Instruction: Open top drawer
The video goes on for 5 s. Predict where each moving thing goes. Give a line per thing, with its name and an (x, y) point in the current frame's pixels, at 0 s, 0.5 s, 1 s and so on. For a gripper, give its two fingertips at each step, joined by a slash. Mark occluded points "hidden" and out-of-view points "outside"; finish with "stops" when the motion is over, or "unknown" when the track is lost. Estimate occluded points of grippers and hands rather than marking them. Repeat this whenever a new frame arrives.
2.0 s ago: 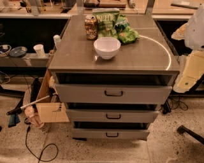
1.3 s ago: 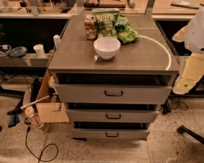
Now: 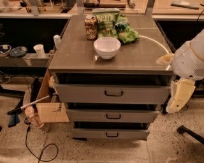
robot gripper with yellow fingers: (157, 62)/(168, 111) (146, 65)/(170, 114) (145, 69)/(169, 118) (147, 73)/(166, 123) (148, 74)/(166, 124) (146, 74)/(160, 123) (144, 74)/(155, 119) (144, 77)/(153, 119) (143, 80)/(151, 120) (142, 80)/(148, 116) (140, 78)/(146, 111)

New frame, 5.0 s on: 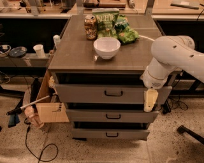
grey top drawer with black handle: (113, 89) (113, 89) (113, 89) (113, 89) (113, 89) (113, 92) (113, 94) (114, 95) (114, 97) (114, 98) (114, 100)
robot gripper with yellow fingers: (140, 78)/(146, 111) (139, 79)/(145, 112) (139, 80)/(144, 112) (138, 82)/(143, 110) (138, 87)/(140, 104) (138, 93)/(139, 100) (138, 96)/(140, 102) (139, 98)/(141, 105) (141, 102)/(142, 109) (141, 103)/(143, 111) (142, 105)/(143, 113)

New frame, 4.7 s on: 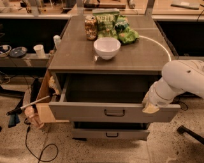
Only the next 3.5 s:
grey top drawer with black handle: (114, 99) (114, 100) (114, 102) (114, 104) (114, 106) stops
robot gripper with yellow fingers: (142, 104)/(143, 112) (142, 106)/(143, 114) (142, 108)/(143, 117) (143, 112)/(144, 121) (144, 117)/(145, 125) (145, 120)/(147, 128) (145, 120)/(147, 128) (144, 115)/(145, 128)

